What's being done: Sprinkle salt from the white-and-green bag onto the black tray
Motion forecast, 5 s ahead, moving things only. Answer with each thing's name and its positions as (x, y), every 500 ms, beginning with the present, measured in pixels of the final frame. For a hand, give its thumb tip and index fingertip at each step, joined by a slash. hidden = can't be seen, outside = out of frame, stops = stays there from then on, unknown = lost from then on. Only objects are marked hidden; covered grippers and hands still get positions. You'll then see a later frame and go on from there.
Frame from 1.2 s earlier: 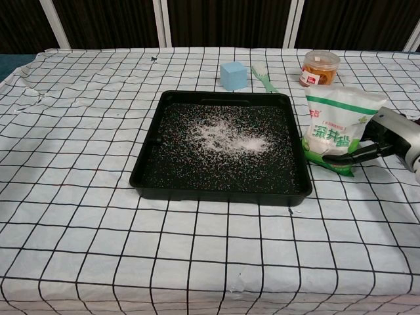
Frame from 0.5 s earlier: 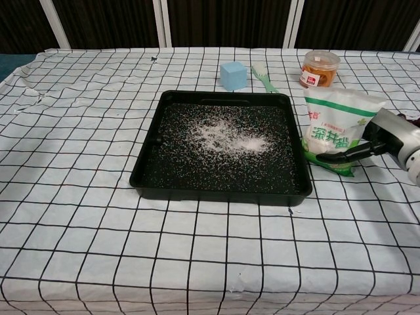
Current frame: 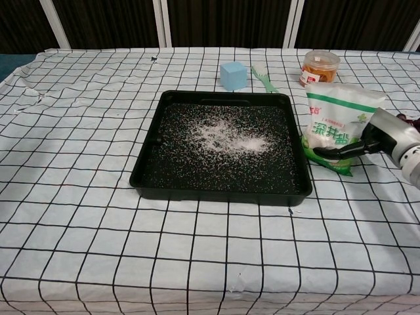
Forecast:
white-and-green salt bag: (339, 126) (340, 118) (353, 88) (345, 75) (324, 79) (324, 78) (324, 74) (321, 76) (319, 81) (317, 84) (307, 86)
robot hand: (313, 150)/(325, 134) (315, 140)/(328, 124) (330, 115)/(342, 95) (334, 108)/(336, 82) (328, 113)/(318, 84) (334, 107)/(319, 81) (334, 102)/(318, 76) (333, 101)/(314, 76) (331, 104)/(312, 79) (329, 107)/(308, 82) (320, 108)/(299, 84)

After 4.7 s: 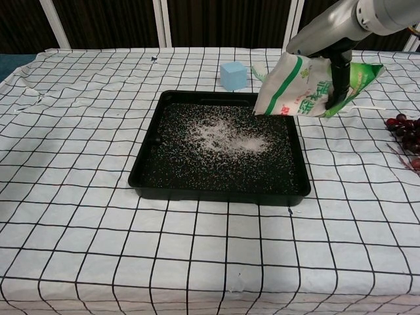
white-and-green salt bag: (313, 86) (303, 87) (283, 65) (300, 54) (335, 48) (356, 72) (346, 101) (331, 113) (329, 118) stops
robot hand: (326, 108)/(304, 84) (316, 108)/(295, 84) (293, 92)/(279, 65) (297, 83)/(295, 55) (322, 78)/(328, 51) (337, 98)/(347, 75) (327, 124)/(337, 103) (313, 134)/(325, 113) (312, 136)/(330, 106) outside outside

